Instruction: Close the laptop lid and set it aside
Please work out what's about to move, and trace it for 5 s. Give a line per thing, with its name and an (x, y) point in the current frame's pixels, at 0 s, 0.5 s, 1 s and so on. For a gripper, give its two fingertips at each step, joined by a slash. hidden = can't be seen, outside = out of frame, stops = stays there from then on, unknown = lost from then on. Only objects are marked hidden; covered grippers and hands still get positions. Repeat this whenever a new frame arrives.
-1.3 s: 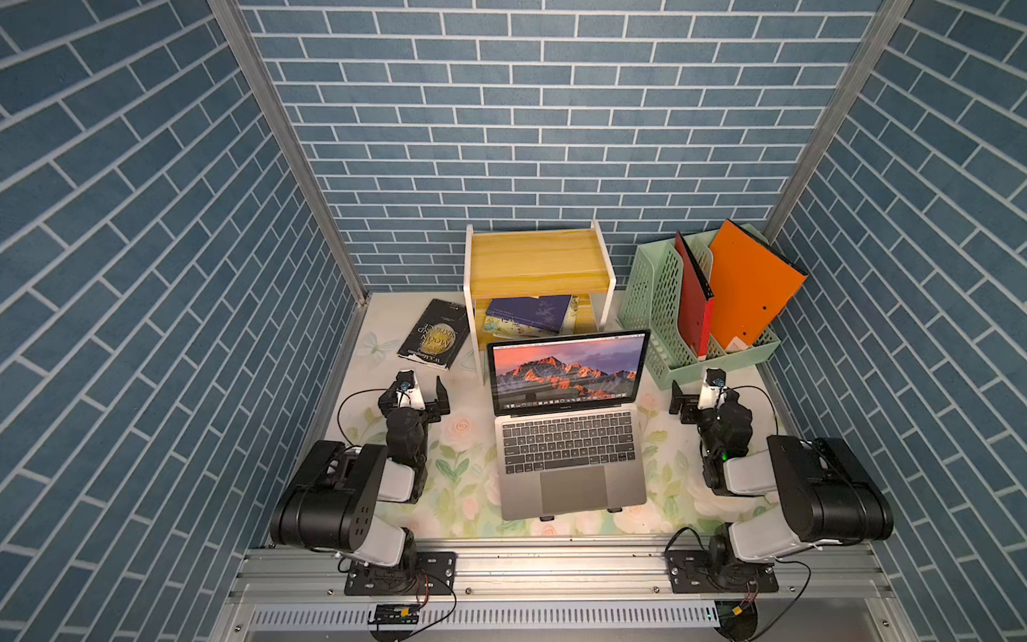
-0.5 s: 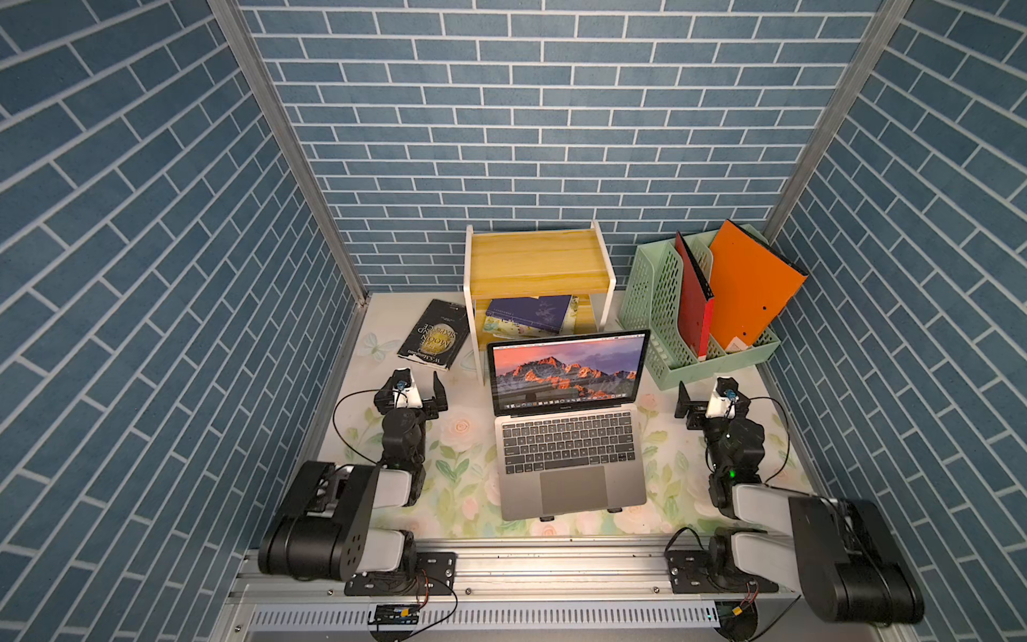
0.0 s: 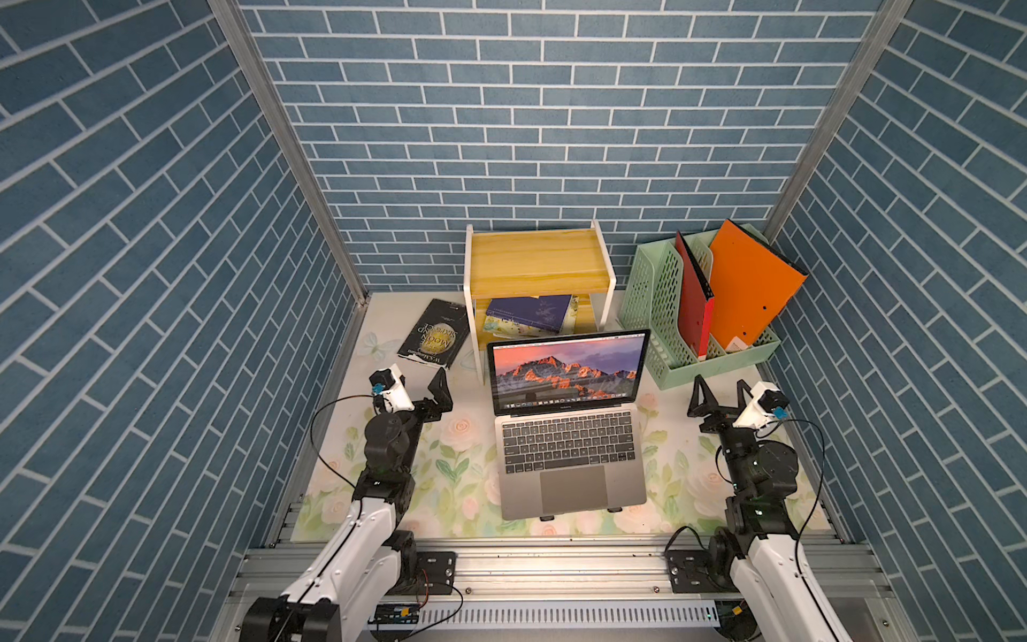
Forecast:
silver laptop: (570, 422) (570, 422) (570, 422) (570, 422) (570, 422) (570, 422) (570, 432) (571, 445) (571, 454) (572, 442) (573, 434)
robot's left gripper: (404, 376)/(443, 370) (425, 373)/(450, 370) (438, 335)/(465, 341) (440, 356)/(471, 361) (439, 357)/(471, 361) (438, 357)/(470, 362) (438, 358)/(470, 364) (441, 358)/(470, 366) (450, 360)/(467, 372) (459, 371)/(465, 386) (469, 380)/(462, 404)
robot's right gripper: (697, 377)/(737, 382) (664, 391)/(697, 345) (591, 353)/(606, 300) (567, 341)/(572, 298) (560, 350)/(561, 317) (556, 357)/(555, 334) (554, 362)/(552, 346) (557, 394)/(556, 377) (561, 424)/(562, 393) (572, 432)/(583, 383) (608, 448)/(629, 385)

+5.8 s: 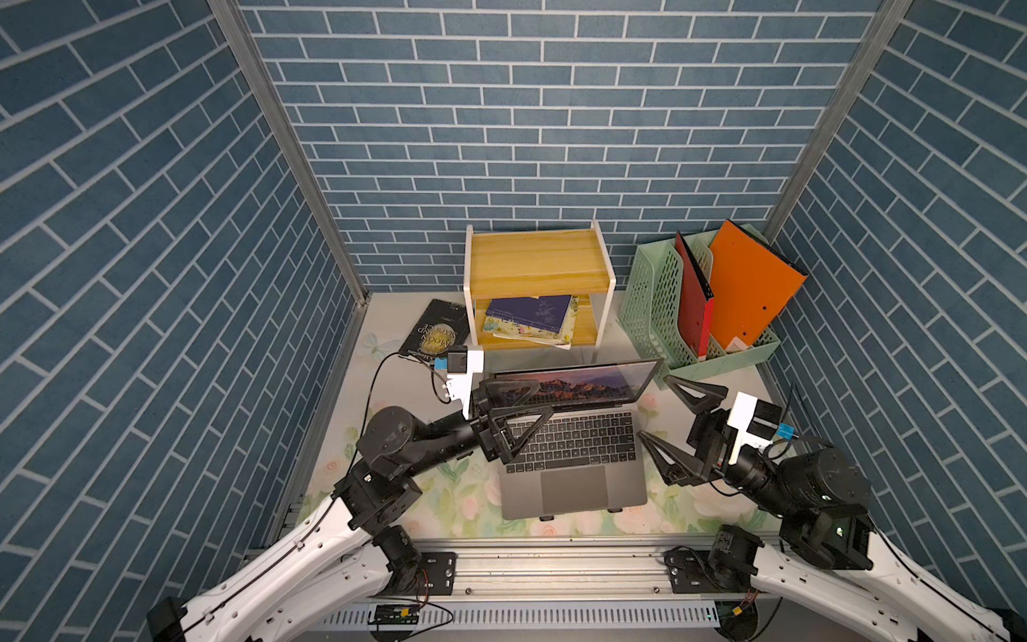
robot's left gripper: (539, 384)/(551, 409) (527, 356)/(556, 374) (504, 345)/(544, 360) (493, 347)/(533, 364) (493, 352)/(533, 369) (496, 355)/(534, 373) (490, 358)/(527, 376) (499, 360)/(534, 380) (518, 366)/(550, 390) (519, 348)/(548, 375) (523, 343)/(556, 369)
robot's right gripper: (638, 431)/(663, 378) (603, 392)/(632, 353) (576, 352)/(589, 341) (577, 350)/(587, 342) (578, 357)/(585, 351) (590, 380)/(595, 374) (588, 391)/(593, 384) (595, 408)/(606, 393) (607, 408)/(621, 385) (606, 399)/(621, 375) (599, 372)/(615, 349)

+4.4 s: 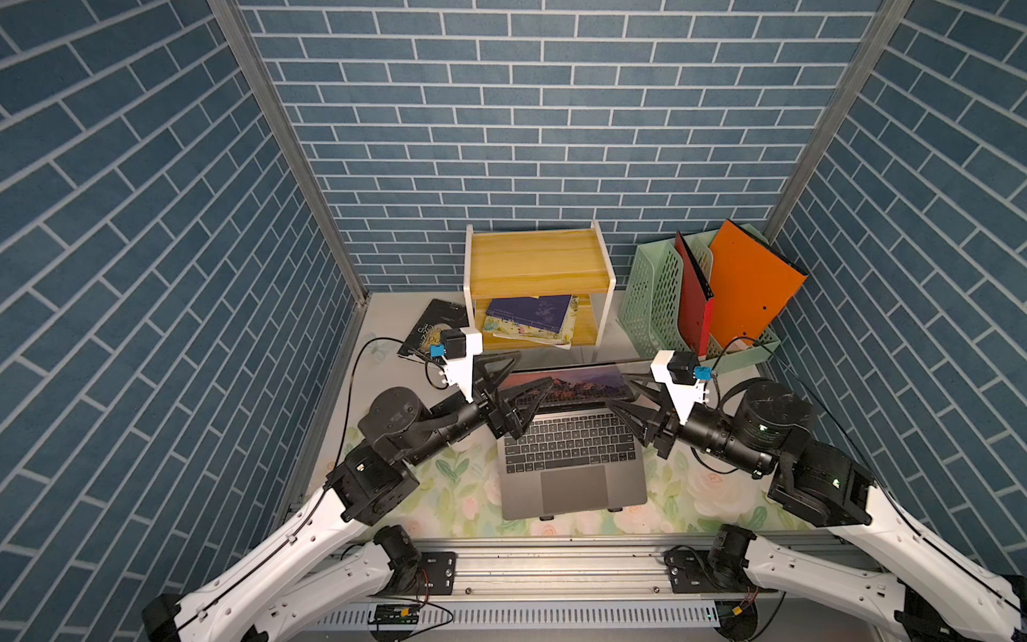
silver laptop: (573, 437) (573, 437) (573, 437) (573, 437) (573, 444) (573, 450) (573, 457) stops
robot's left gripper: (522, 354)/(551, 381) (520, 341)/(552, 368) (523, 337)/(552, 352) (517, 338)/(546, 348) (520, 339)/(549, 350) (519, 344)/(543, 354) (511, 355)/(524, 355) (520, 388)/(532, 384) (545, 428)/(559, 426) (546, 439)/(560, 437) (544, 441)/(558, 440)
robot's right gripper: (607, 401)/(622, 377) (601, 378)/(618, 354) (588, 345)/(603, 326) (577, 337)/(591, 320) (581, 355)/(586, 350) (586, 371)/(589, 368) (589, 406)/(592, 403) (597, 445)/(600, 441) (593, 459)/(596, 455) (590, 470)/(594, 464) (581, 472)/(584, 467)

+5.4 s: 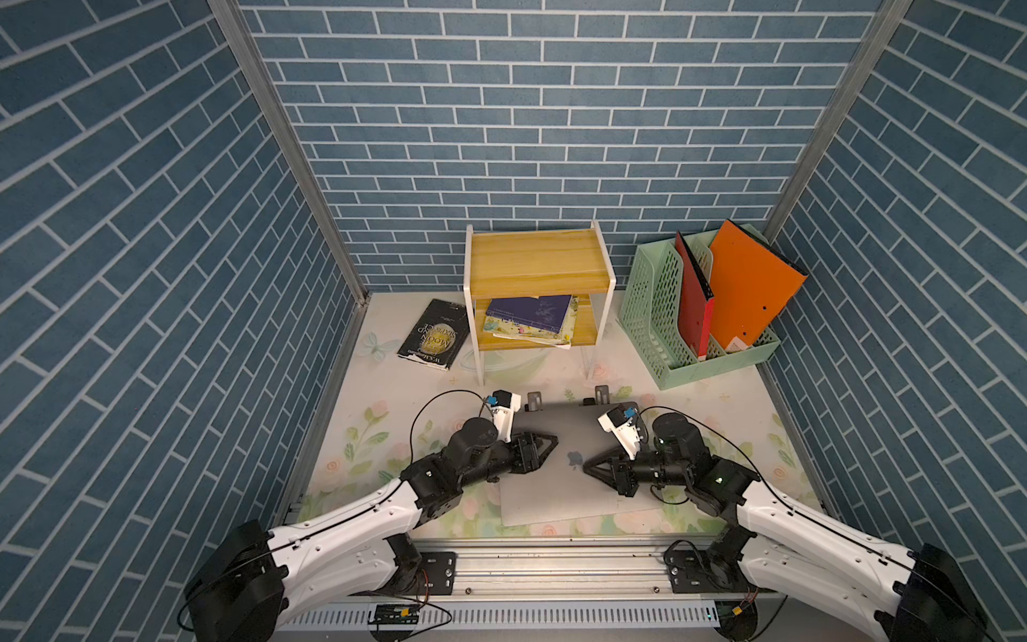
robot's left gripper: (542, 441)/(557, 441) (540, 446)/(556, 445) (530, 430)/(554, 441) (487, 427)/(512, 441) (461, 436)/(495, 434) (453, 431)/(481, 420) (461, 432)/(488, 424) (462, 430)/(488, 424) (463, 421)/(486, 418) (490, 432)/(502, 435) (522, 461)/(543, 468)
robot's right gripper: (584, 468)/(587, 466) (583, 470)/(586, 468) (587, 473)/(590, 470) (593, 465)/(598, 461) (600, 454)/(606, 446) (612, 441)/(617, 434) (619, 437)/(624, 431) (625, 430)/(631, 423) (629, 434)/(633, 425) (631, 435)/(636, 426) (624, 443)/(627, 435)

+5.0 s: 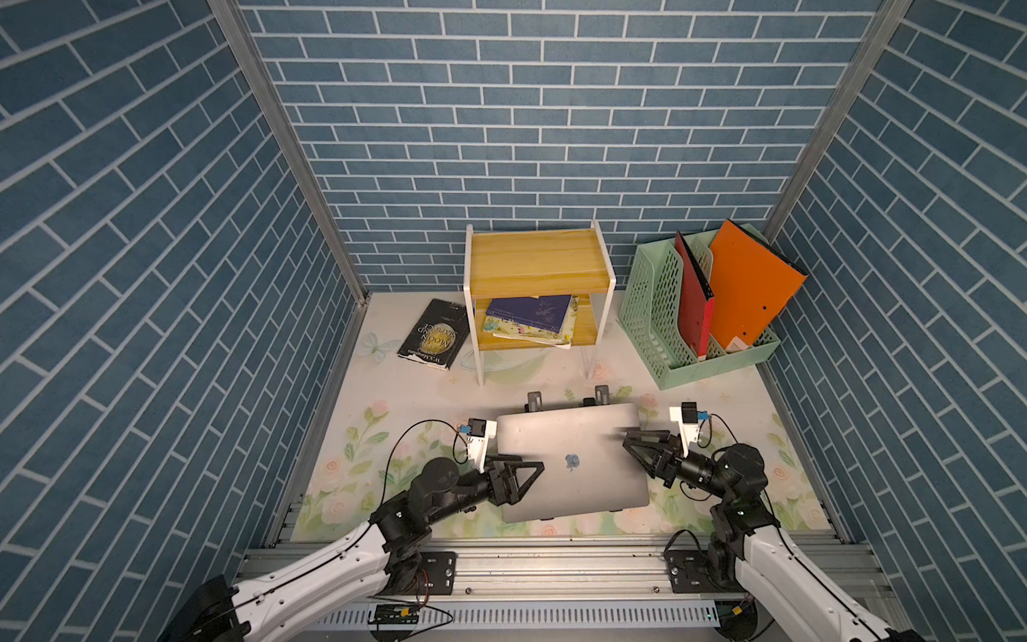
robot's left gripper: (522, 461)/(543, 468) (525, 458)/(548, 465) (500, 435)/(526, 443) (483, 445)/(509, 445) (490, 447)/(513, 448) (492, 452)/(515, 452) (497, 453)/(514, 453) (507, 458)/(516, 458) (520, 460)/(525, 461) (525, 454)/(528, 455) (519, 439)/(521, 439)
robot's right gripper: (624, 443)/(627, 435) (607, 450)/(611, 445) (614, 442)/(623, 430) (634, 428)/(653, 423) (627, 433)/(643, 426) (625, 435)/(639, 428) (619, 439)/(632, 431) (617, 440)/(628, 434) (617, 440)/(627, 435) (619, 441)/(631, 435) (645, 418)/(667, 410)

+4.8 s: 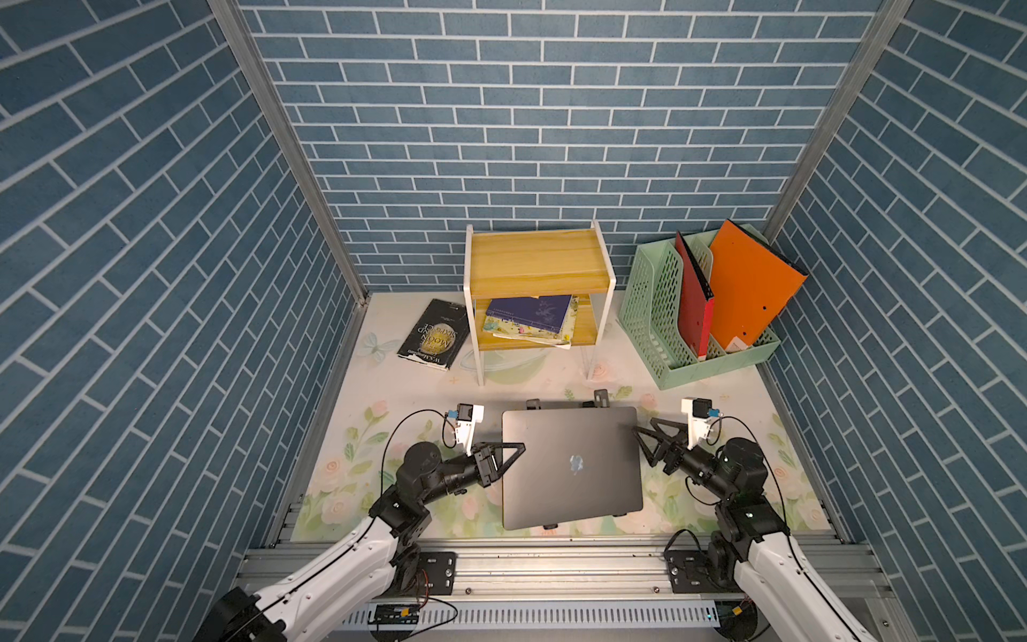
silver laptop: (573, 465) (575, 453) (578, 441) (580, 415) (575, 387) (570, 361) (571, 347) (562, 338) (529, 307) (519, 284) (520, 268)
robot's left gripper: (522, 446)/(524, 447) (517, 425)/(518, 425) (517, 407)/(517, 407) (512, 383)/(510, 383) (500, 362)/(497, 363) (495, 342)/(492, 342) (496, 328)/(494, 328) (486, 330)/(483, 329) (454, 325)/(449, 324) (459, 316)/(456, 314) (477, 304)/(475, 300)
robot's right gripper: (633, 429)/(650, 421) (657, 410)/(681, 402) (676, 398)/(701, 386) (687, 400)/(713, 389) (686, 401)/(709, 388) (667, 396)/(671, 378) (657, 389)/(654, 376) (655, 384)/(648, 366) (619, 385)/(611, 366) (636, 384)/(632, 360) (653, 397)/(653, 369)

